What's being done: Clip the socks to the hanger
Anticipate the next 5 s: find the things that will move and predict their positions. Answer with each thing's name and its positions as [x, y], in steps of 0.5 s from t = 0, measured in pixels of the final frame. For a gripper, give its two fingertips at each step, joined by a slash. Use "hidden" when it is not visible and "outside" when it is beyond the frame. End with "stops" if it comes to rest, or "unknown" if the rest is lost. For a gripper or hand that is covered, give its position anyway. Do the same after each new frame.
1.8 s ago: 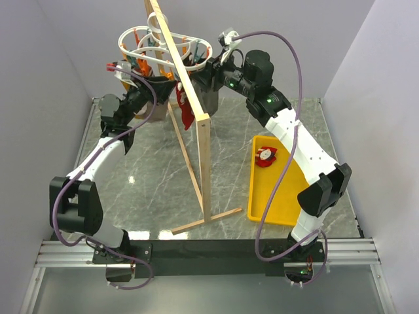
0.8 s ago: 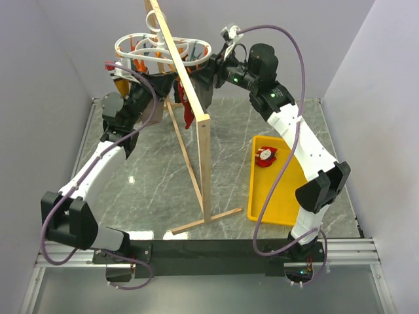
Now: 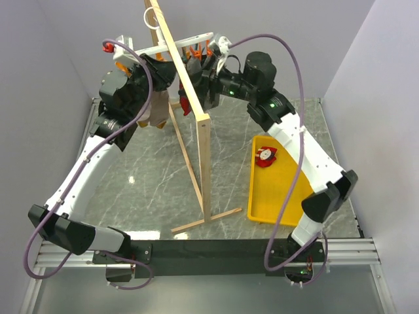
red patterned sock: [187, 94] [183, 108] [187, 100] [188, 81] [190, 72] [191, 71] [190, 85] [188, 94] stops
robot's left gripper: [175, 63]/[178, 62] [180, 68]/[183, 67] [181, 66]/[185, 64] [182, 66]/[185, 65] [182, 67]/[186, 66] [178, 68]/[181, 67] [175, 73]/[178, 72] [175, 72]/[178, 71] [175, 71]/[178, 70] [175, 72]/[178, 71] [167, 77]/[179, 73]
robot's right gripper: [178, 91]/[185, 80] [175, 91]/[182, 80] [172, 91]/[179, 81] [170, 105]/[175, 92] [175, 89]/[184, 78] [176, 86]/[186, 77] [175, 83]/[184, 74] [175, 79]/[181, 72] [175, 78]/[178, 75] stops

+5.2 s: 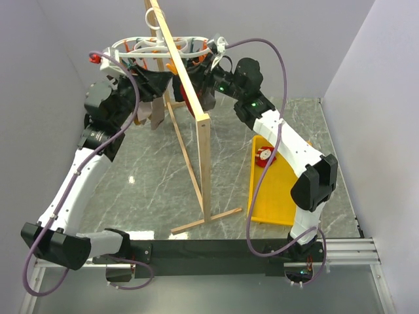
white round clip hanger: [161, 48] [156, 50] [154, 51] [153, 51] stops
robot's left gripper: [160, 76]/[171, 73] [165, 79]/[174, 83] [165, 74]/[172, 80] [168, 72]/[173, 77] [169, 68]/[173, 74] [169, 64]/[171, 69] [166, 65]/[169, 63] [168, 65]/[172, 63] [175, 61]/[177, 59] stops

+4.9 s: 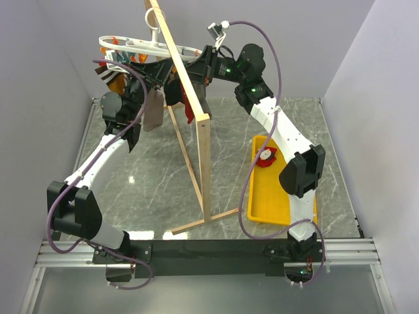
white round clip hanger: [151, 50] [150, 50] [149, 49] [150, 53] [149, 53] [146, 52] [145, 51] [143, 50] stops
red patterned sock: [189, 99] [186, 99] [187, 103] [189, 104] [188, 105] [186, 105] [184, 105] [181, 105] [180, 105] stops
robot's left gripper: [174, 59]/[175, 57] [175, 60]/[176, 60] [175, 63]/[177, 63] [178, 65]/[181, 66] [175, 67]/[178, 69] [172, 67]/[175, 68] [171, 67]/[174, 68] [169, 67]/[172, 68] stops
robot's right gripper: [174, 76]/[174, 75] [174, 78]/[175, 78] [190, 83]/[197, 77] [239, 116]/[255, 115] [272, 147]/[284, 153] [269, 150]/[276, 153] [267, 150]/[273, 152] [269, 156]/[269, 156] [271, 160]/[272, 161] [258, 155]/[266, 157] [259, 158]/[268, 158]

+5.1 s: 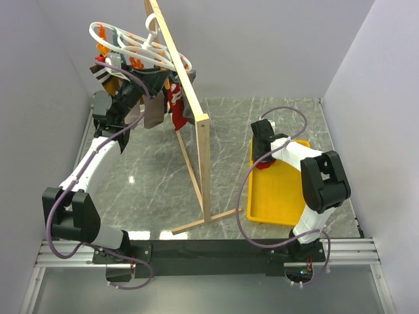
red Santa sock: [264, 159] [265, 160] [257, 157] [255, 177] [257, 186] [257, 186] [257, 186] [258, 187] [259, 191] stops
robot's right gripper: [258, 159]/[268, 159] [264, 160]/[264, 160] [260, 155]/[260, 155] [255, 177]/[255, 177] [257, 176]/[268, 179] [253, 178]/[261, 177] [252, 177]/[259, 176] [252, 178]/[258, 177] [250, 183]/[256, 182] [251, 182]/[257, 181] [251, 186]/[260, 185]

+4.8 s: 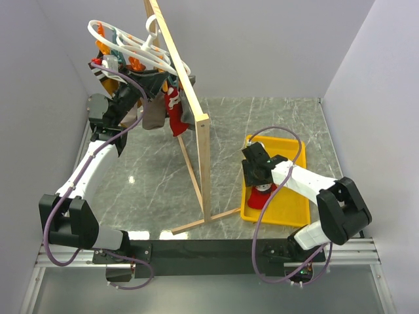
red Santa sock: [261, 194] [260, 193] [258, 187] [256, 187] [257, 191] [258, 192] [257, 192] [256, 194] [259, 193] [273, 159] [244, 139]
robot's right gripper: [249, 184]/[259, 182] [256, 185]/[258, 184] [255, 179]/[255, 179] [255, 169]/[255, 169] [255, 176]/[259, 177] [259, 177]/[266, 178] [261, 177]/[269, 180] [258, 180]/[266, 182] [260, 182]/[260, 182] [274, 151]/[274, 151] [247, 128]/[247, 128]

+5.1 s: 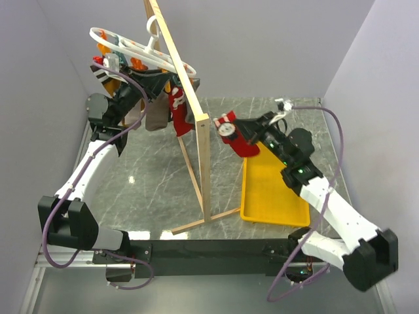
red Santa sock: [236, 134] [214, 118] [201, 110] [192, 110] [190, 110] [190, 110] [191, 108] stops
white round clip hanger: [143, 52] [152, 56] [148, 55] [148, 54] [148, 54] [148, 54] [148, 55] [149, 55] [149, 56] [149, 56] [164, 56]
red patterned sock: [179, 111] [190, 109] [188, 109] [187, 110] [187, 111] [188, 112] [188, 112] [188, 112] [187, 109] [187, 109] [190, 109]
robot's left gripper: [168, 70]/[170, 72] [176, 70]/[179, 71] [174, 69]/[177, 70] [174, 68]/[176, 69] [173, 67]/[176, 68] [173, 67]/[176, 68] [173, 67]/[176, 68] [174, 68]/[176, 69] [174, 69]/[177, 70] [174, 70]/[176, 71] [170, 68]/[178, 71]
robot's right gripper: [234, 119]/[234, 119] [209, 100]/[209, 100] [198, 92]/[198, 92] [190, 92]/[190, 92] [190, 90]/[190, 90] [191, 89]/[191, 89] [192, 88]/[192, 88] [190, 84]/[190, 84] [189, 81]/[189, 81] [188, 81]/[188, 81] [187, 85]/[187, 85]

